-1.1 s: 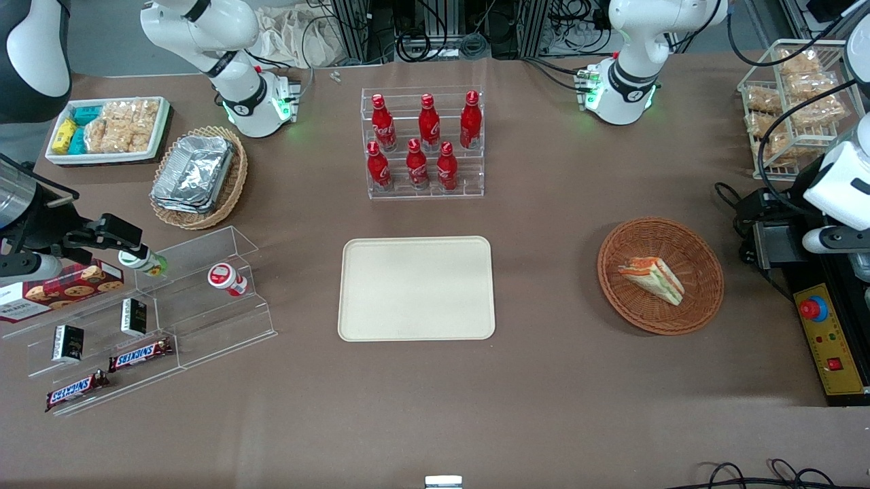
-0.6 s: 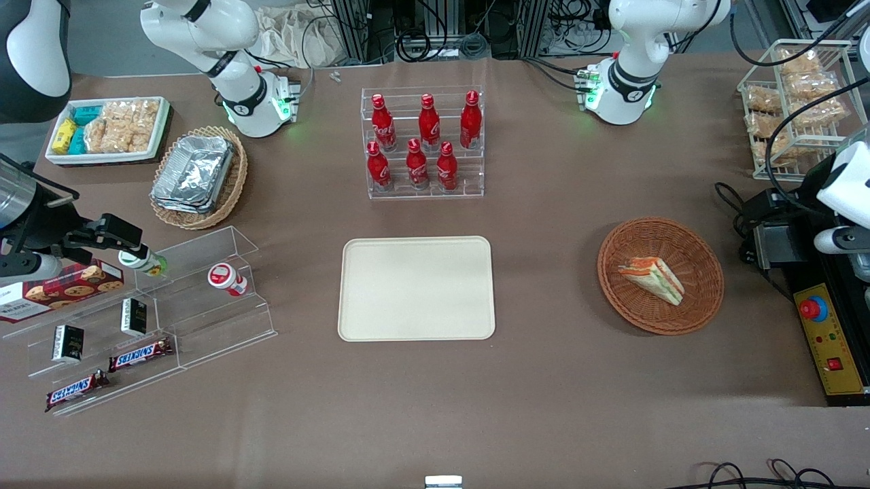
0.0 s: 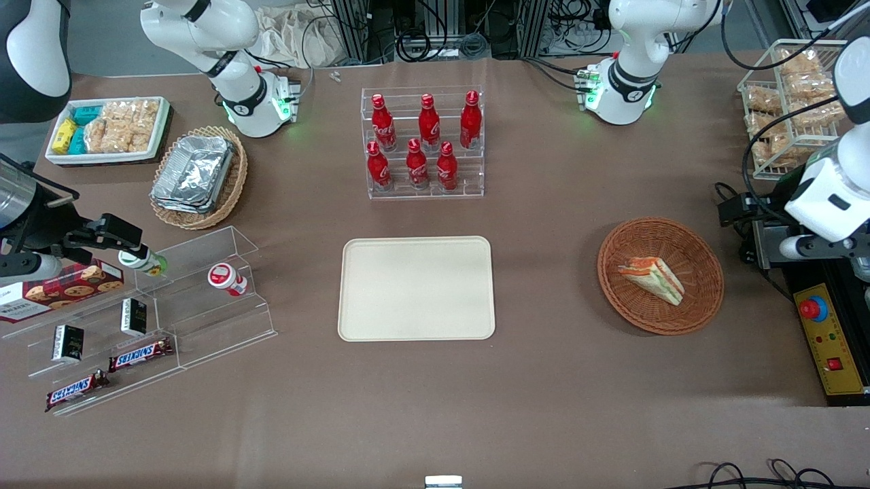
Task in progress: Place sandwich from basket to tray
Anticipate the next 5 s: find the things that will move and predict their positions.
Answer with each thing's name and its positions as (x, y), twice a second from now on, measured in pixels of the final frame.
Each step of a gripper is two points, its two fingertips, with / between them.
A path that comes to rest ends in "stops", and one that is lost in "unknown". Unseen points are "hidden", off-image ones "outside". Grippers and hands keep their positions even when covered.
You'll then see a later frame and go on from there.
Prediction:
triangular sandwich: (652, 278) (652, 278) (652, 278) (652, 278) (652, 278) (659, 272) (689, 257) (673, 250) (593, 251) (506, 267) (476, 285)
gripper: (721, 224)/(774, 222) (692, 246)/(735, 233) (669, 266)/(698, 240) (655, 289)/(673, 258) (646, 290)/(662, 262) (655, 278)/(662, 266) (691, 257)/(695, 249) (668, 243)/(675, 238) (590, 236)/(598, 234) (498, 247)/(505, 247) (465, 270)/(471, 270)

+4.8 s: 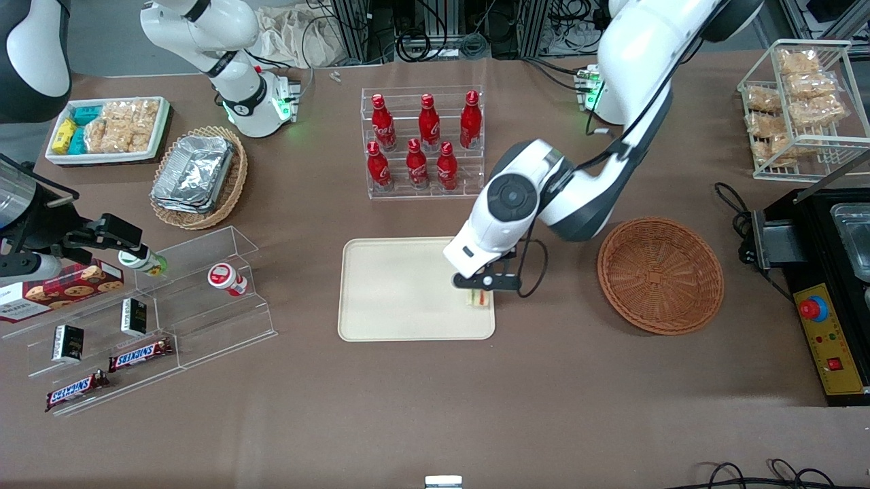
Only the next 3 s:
gripper: (472, 262)/(478, 262) (467, 276)/(474, 276) (472, 275)/(501, 272) (564, 259)/(612, 259) (675, 242)/(730, 244) (701, 237)/(758, 238) (730, 238)/(787, 236)

